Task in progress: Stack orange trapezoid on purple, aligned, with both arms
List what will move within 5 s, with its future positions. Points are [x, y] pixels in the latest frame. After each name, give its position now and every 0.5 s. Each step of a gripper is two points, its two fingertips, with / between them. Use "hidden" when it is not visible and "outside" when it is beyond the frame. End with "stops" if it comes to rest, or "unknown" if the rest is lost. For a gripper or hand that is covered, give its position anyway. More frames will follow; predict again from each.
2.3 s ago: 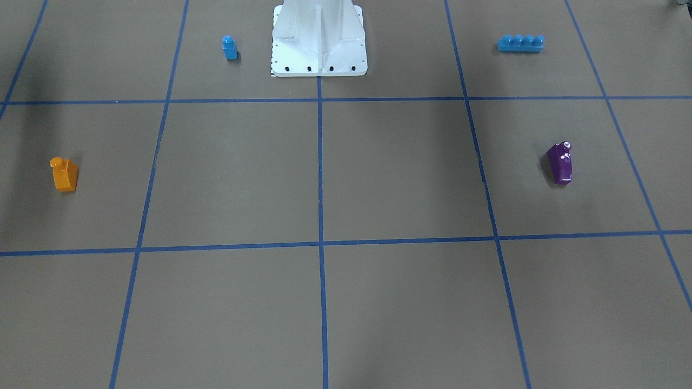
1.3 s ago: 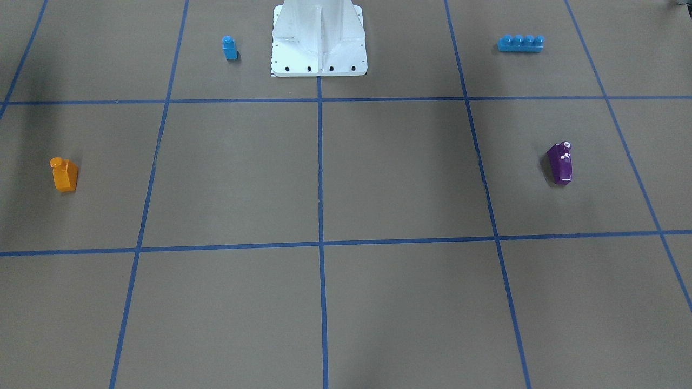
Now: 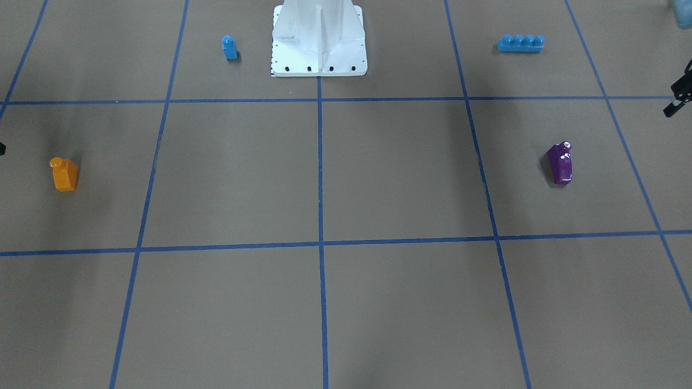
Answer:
purple trapezoid block: [560, 163] [560, 163] [560, 163] [560, 163] [560, 163] [558, 164] [511, 174] [426, 182] [365, 183] [320, 179] [319, 178]
robot's left gripper: outside/[655, 119] [629, 143]/[592, 140] [586, 155]/[553, 155] [577, 161]/[550, 160] [576, 162]/[552, 159] [561, 159]/[548, 157] [521, 167]/[508, 165] [440, 174]/[425, 173] [347, 184]/[333, 185] [325, 175]/[312, 175] [325, 173]/[312, 173]

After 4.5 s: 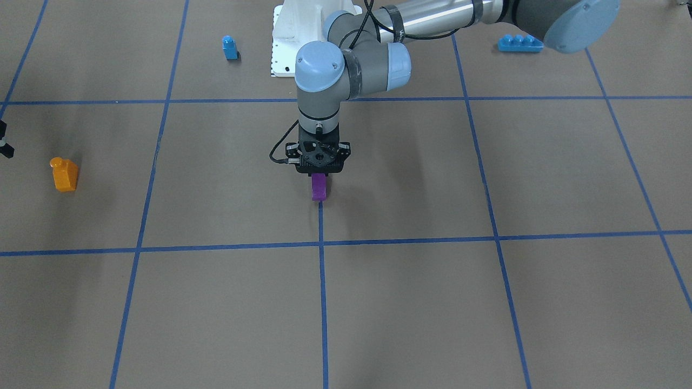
orange trapezoid block: [64, 174] [64, 174] [64, 174] [64, 174] [64, 174] [64, 174] [64, 174] [65, 174] [66, 174] [120, 172] [185, 169]
robot's left gripper: [325, 175]/[312, 175] [325, 173]/[312, 173] [327, 174]/[313, 173] [336, 172]/[305, 172] [379, 153]/[339, 148] [532, 142]/[486, 129] [599, 141]/[550, 125] [601, 140]/[552, 124] [601, 140]/[552, 124] [607, 139]/[559, 125] [662, 136]/[610, 126]
robot's right gripper: [12, 156]/outside [12, 156]/outside [12, 156]/outside [12, 156]/outside [11, 153]/outside [42, 160]/outside [72, 170]/[32, 175] [76, 170]/[53, 173] [77, 169]/[57, 172] [92, 172]/[78, 175] [162, 184]/[147, 187]

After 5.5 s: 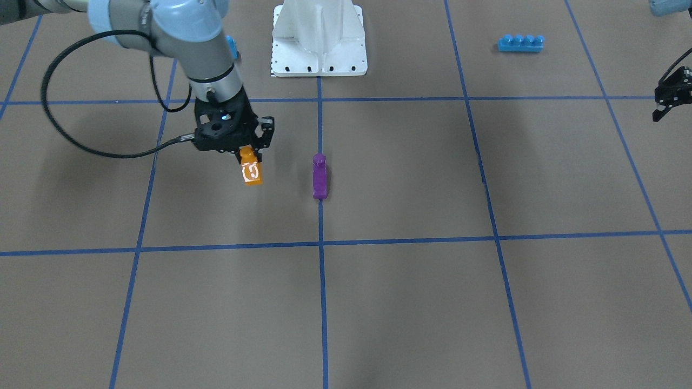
orange trapezoid block: [250, 166] [292, 161] [321, 157] stops
robot's left gripper: outside/[658, 119] outside/[670, 114] outside/[671, 113] outside/[670, 113] outside/[670, 113] outside/[670, 113] outside/[670, 113] outside/[670, 114] outside/[670, 112] outside outside
robot's right gripper: [260, 161]/[245, 163] [323, 150]/[308, 151] [327, 154]/[313, 155] [324, 157]/[310, 157] [326, 156]/[312, 156] [326, 155]/[312, 156] [325, 156]/[311, 157] [334, 154]/[305, 155] [332, 152]/[291, 155] [230, 170]/[182, 178] [47, 184]/outside

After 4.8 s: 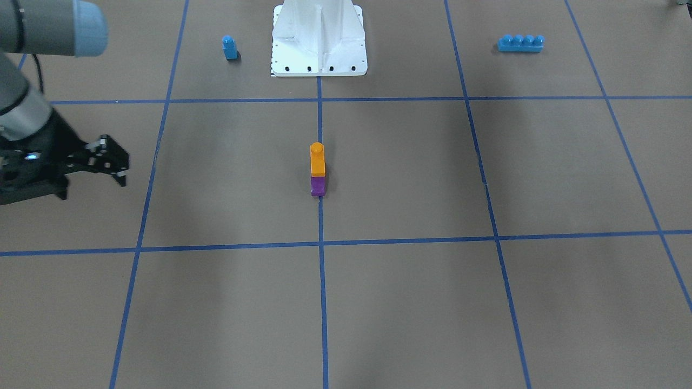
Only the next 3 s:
robot's right gripper: [124, 184]/[70, 196] outside outside outside outside stops

